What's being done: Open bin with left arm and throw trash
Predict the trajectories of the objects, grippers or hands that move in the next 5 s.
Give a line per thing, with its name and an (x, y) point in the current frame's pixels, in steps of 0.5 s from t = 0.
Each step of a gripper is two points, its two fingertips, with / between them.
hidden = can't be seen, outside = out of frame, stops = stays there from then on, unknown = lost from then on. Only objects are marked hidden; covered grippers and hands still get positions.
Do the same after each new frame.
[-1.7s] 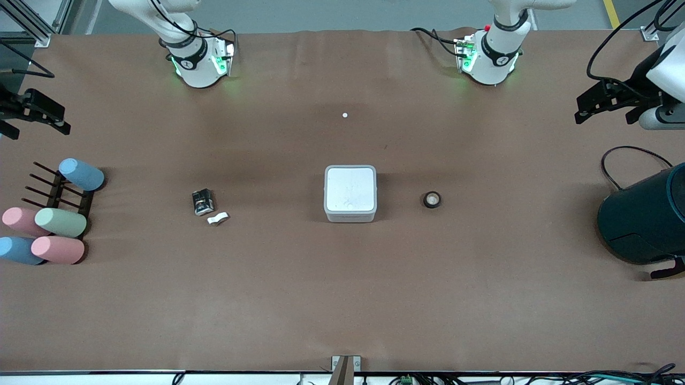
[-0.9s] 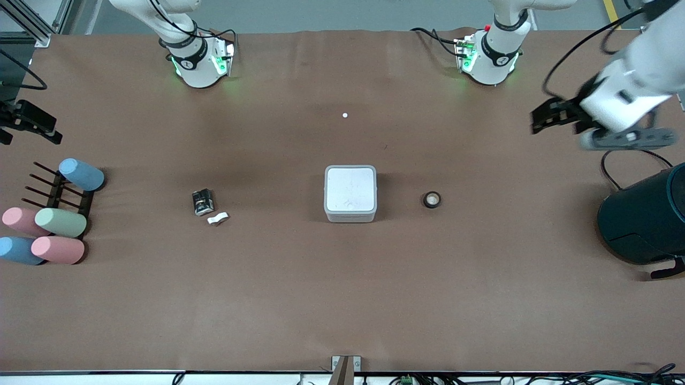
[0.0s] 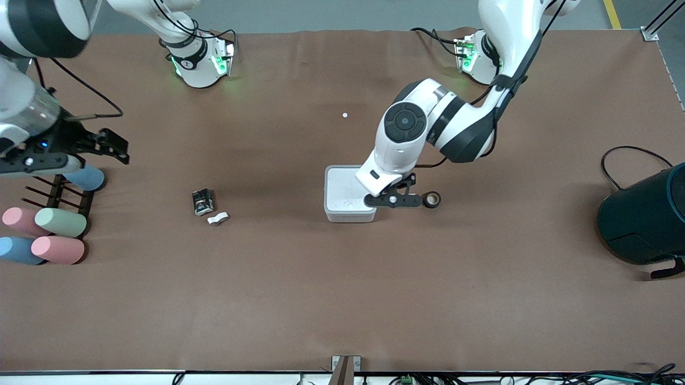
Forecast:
white paper scrap: (217, 218) (217, 218) (217, 218) (217, 218) (217, 218) (224, 217) (237, 214) (251, 212) (286, 200) (330, 184) (353, 183)
robot's left gripper: (385, 190)/(385, 190) (363, 199)/(363, 199) (353, 201)/(354, 201) (355, 201)/(366, 200) (411, 194)/(442, 195) (418, 197)/(449, 199) (424, 196)/(452, 198) (421, 196)/(443, 197) (427, 201)/(442, 202) (427, 195)/(445, 196) (413, 192)/(432, 192)
robot's right gripper: (86, 166)/(127, 162) (145, 192)/(180, 186) (188, 223)/(216, 211) (189, 229)/(214, 215) (198, 224)/(219, 212) (207, 222)/(219, 216) (214, 220)/(216, 219) (234, 217)/(236, 216) (282, 199)/(284, 198) (320, 186)/(322, 186) (334, 179)/(345, 179)

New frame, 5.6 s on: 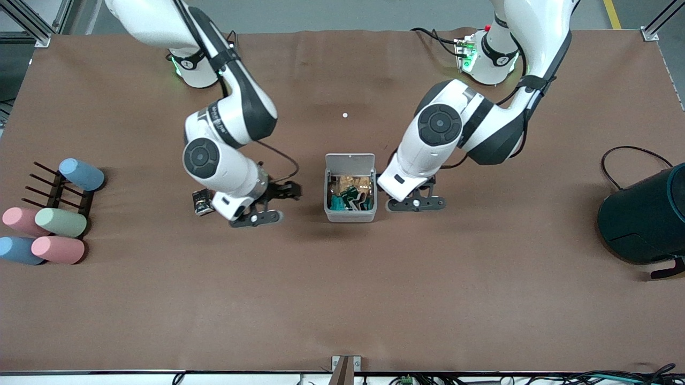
small black packet: (202, 201) (202, 201) (202, 201) (202, 201) (204, 201) (221, 200) (264, 198) (317, 186) (340, 182) stops
robot's left gripper: (388, 192)/(407, 192) (354, 186)/(372, 185) (348, 188)/(377, 186) (365, 193)/(398, 189) (446, 182)/(483, 176) (514, 141)/(556, 137) (566, 111)/(612, 108) (605, 108)/(652, 105) (613, 113)/(660, 111) (613, 129)/(661, 128) (615, 128)/(663, 128)
robot's right gripper: (268, 202)/(298, 197) (227, 217)/(256, 208) (205, 213)/(231, 201) (193, 208)/(217, 198) (201, 205)/(213, 200) (213, 204)/(222, 201) (263, 201)/(272, 201) (323, 181)/(333, 183) (327, 186)/(348, 190) (270, 192)/(301, 195) (170, 182)/(204, 184)

